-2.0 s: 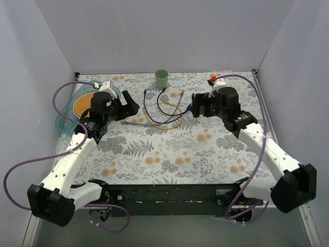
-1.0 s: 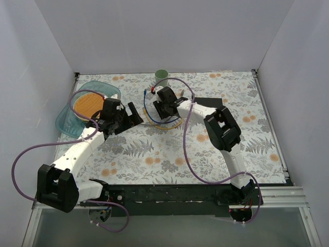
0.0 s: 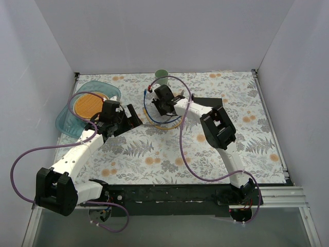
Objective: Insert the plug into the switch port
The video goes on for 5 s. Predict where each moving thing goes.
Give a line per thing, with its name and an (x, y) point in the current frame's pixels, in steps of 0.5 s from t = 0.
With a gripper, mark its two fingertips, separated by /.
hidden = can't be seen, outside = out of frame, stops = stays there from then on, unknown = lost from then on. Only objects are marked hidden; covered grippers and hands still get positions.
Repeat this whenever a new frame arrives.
black cable: (171, 106) (174, 108) (184, 118) (186, 135) (187, 140) (186, 142) (184, 139) (181, 139) (182, 138) (187, 139) (191, 139)
robot's left gripper: (126, 130)/(142, 122) (127, 129)/(143, 122) (148, 118)/(157, 112) (163, 131)/(172, 123) (167, 126)/(172, 121) (170, 124)/(171, 123) (169, 119)/(171, 118) (169, 119)/(170, 118) (157, 117)/(167, 111) (159, 116)/(167, 115) (160, 117)/(169, 114)
robot's right gripper: (161, 111)/(161, 111) (164, 108)/(164, 108) (177, 125)/(177, 125) (178, 139)/(178, 139) (179, 146)/(179, 146) (181, 151)/(181, 151) (177, 149)/(184, 140) (168, 137)/(171, 134) (168, 138)/(168, 138) (173, 144)/(173, 144) (180, 136)/(180, 136)

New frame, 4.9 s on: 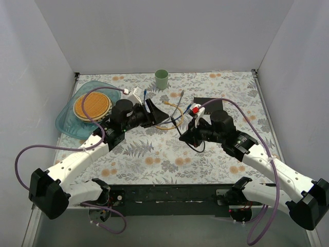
black cable: (190, 139) (197, 138) (197, 140) (195, 141) (189, 143) (189, 142) (191, 144) (194, 142) (210, 129) (230, 121) (234, 114)
robot's left gripper: (160, 118)/(168, 115) (165, 122)/(173, 118) (176, 121)/(181, 119) (179, 119)/(181, 118) (174, 121)/(176, 121) (176, 120)/(177, 120) (177, 121)/(178, 121) (176, 119)/(177, 120) (164, 112)/(179, 112) (172, 112)/(189, 112) (166, 115)/(182, 115)
robot's right gripper: (180, 137)/(180, 137) (185, 135)/(185, 135) (183, 138)/(183, 138) (179, 141)/(184, 136) (177, 133)/(181, 126) (175, 136)/(175, 131) (173, 132)/(173, 130) (173, 128)/(173, 128) (201, 109)/(201, 109) (231, 99)/(231, 99) (227, 99)/(227, 99)

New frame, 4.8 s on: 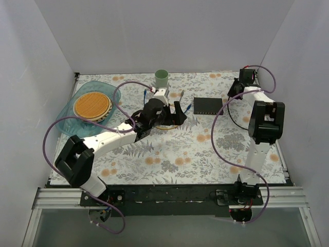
black network switch: (208, 106) (199, 107) (190, 112) (188, 115) (188, 119) (185, 127) (180, 134) (174, 142) stops
black cable: (240, 117) (227, 110) (226, 113) (228, 130) (227, 142) (220, 147) (212, 155) (206, 161) (202, 157) (200, 155) (198, 156)
blue cable: (164, 113) (159, 113) (149, 116) (147, 117) (144, 119) (141, 121) (142, 120) (144, 117) stops
yellow cable: (166, 118) (161, 119) (154, 122) (151, 122) (148, 124) (144, 125) stops
grey cable: (159, 116) (156, 117) (150, 120) (149, 121) (148, 122) (146, 123) stops
robot's left gripper: (169, 115)/(186, 116) (162, 115)/(179, 115) (165, 109)/(181, 109) (179, 99)/(193, 101) (178, 111)/(191, 113) (173, 129)/(187, 129) (170, 137)/(184, 138) (164, 139)/(181, 139) (168, 137)/(182, 139) (176, 142)/(184, 144) (179, 143)/(180, 144)
robot's right gripper: (230, 96)/(230, 96) (215, 96)/(215, 96) (205, 103)/(205, 103) (211, 115)/(211, 115) (202, 127)/(202, 127) (193, 137)/(193, 137) (188, 148)/(188, 148) (183, 160)/(183, 160) (181, 154)/(181, 154) (180, 152)/(180, 152) (178, 154)/(182, 149)

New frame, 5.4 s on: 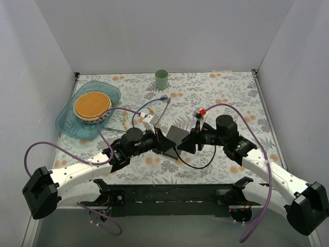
black cable: (197, 156) (196, 155) (197, 156) (200, 157) (213, 158) (221, 161) (215, 163) (212, 162) (209, 161) (206, 160) (205, 160)
robot's left gripper: (174, 142)/(175, 143) (175, 141)/(176, 141) (176, 141)/(177, 141) (170, 139)/(180, 142) (158, 138)/(174, 138) (157, 133)/(172, 133) (167, 135)/(180, 137) (168, 136)/(180, 137) (166, 138)/(179, 140) (166, 138)/(178, 139) (161, 141)/(173, 141)
robot's right gripper: (177, 147)/(181, 141) (176, 150)/(178, 146) (175, 148)/(176, 145) (176, 147)/(176, 147) (191, 147)/(191, 147) (193, 155)/(193, 155) (188, 162)/(188, 162) (185, 161)/(185, 161) (184, 161)/(184, 161) (180, 161)/(180, 161) (181, 160)/(181, 160)

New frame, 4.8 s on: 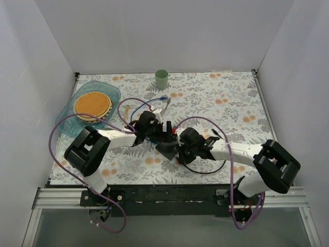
robot's left gripper: (164, 139)/(176, 140) (158, 142)/(171, 143) (159, 142)/(170, 142) (160, 140)/(170, 141) (161, 141)/(170, 142) (161, 141)/(170, 142) (161, 142)/(170, 142) (161, 143)/(170, 144) (162, 146)/(171, 147) (163, 147)/(173, 149) (165, 149)/(174, 151)

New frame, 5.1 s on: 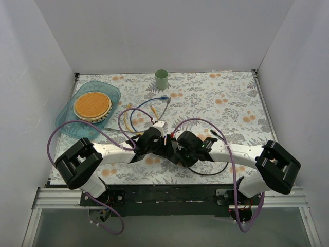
black cable: (207, 162) (205, 159) (208, 153) stops
yellow cable: (142, 121) (142, 121) (142, 121) (142, 121) (142, 121) (142, 121) (142, 121) (140, 120) (139, 119) (136, 118) (136, 118)
grey cable: (145, 123) (145, 123) (145, 123) (145, 123) (145, 123) (146, 123) (154, 123) (163, 128) (171, 134) (176, 134) (173, 132)
robot's left gripper: (165, 149)/(175, 151) (160, 149)/(174, 152) (166, 150)/(180, 153) (154, 134)/(170, 134) (146, 126)/(160, 125) (157, 117)/(167, 118) (164, 115)/(165, 115) (172, 91)/(173, 91) (184, 109)/(184, 110) (186, 128)/(187, 128) (182, 127)/(183, 127)
robot's right gripper: (183, 163)/(183, 163) (181, 161)/(182, 161) (178, 158)/(185, 153) (176, 151)/(186, 144) (179, 151)/(190, 144) (181, 151)/(193, 145) (183, 150)/(195, 145) (186, 146)/(198, 141) (193, 125)/(209, 115) (182, 132)/(195, 125) (182, 136)/(188, 128)

